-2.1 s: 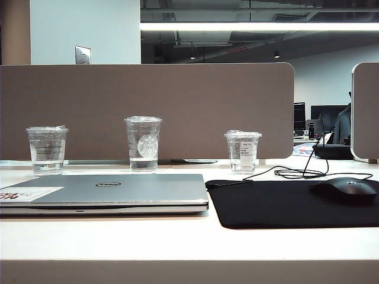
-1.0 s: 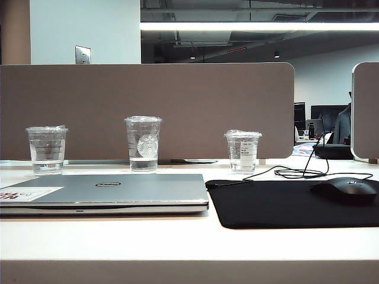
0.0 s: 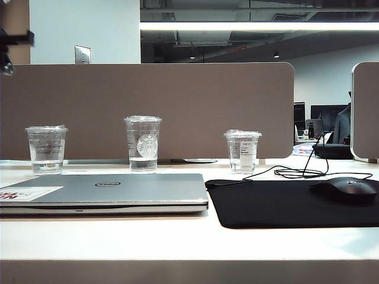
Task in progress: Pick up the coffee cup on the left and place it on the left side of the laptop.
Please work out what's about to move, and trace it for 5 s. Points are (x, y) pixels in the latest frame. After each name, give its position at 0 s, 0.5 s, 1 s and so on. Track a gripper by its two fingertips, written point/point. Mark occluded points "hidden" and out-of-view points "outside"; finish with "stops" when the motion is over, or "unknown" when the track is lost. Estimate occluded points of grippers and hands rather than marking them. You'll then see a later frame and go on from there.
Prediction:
clear plastic coffee cup with lid: (47, 150) (47, 150) (47, 150) (47, 150) (49, 150) (51, 150) (52, 150) (51, 147) (43, 134) (18, 127) (4, 142)
robot's left gripper: (11, 68)/(14, 68) (24, 113)/(27, 113) (19, 145)/(62, 142) (27, 149)/(64, 147) (31, 149)/(66, 147) (33, 150)/(68, 150) (35, 150)/(69, 150) (44, 149)/(61, 149) (35, 132)/(53, 133) (6, 123)/(27, 123) outside/(5, 144)

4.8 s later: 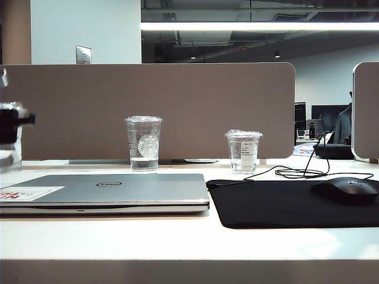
clear plastic coffee cup with lid: (5, 137) (1, 151) (3, 155) stops
robot's left gripper: outside/(13, 137) outside outside/(4, 159) outside/(4, 158) outside outside outside outside outside outside outside

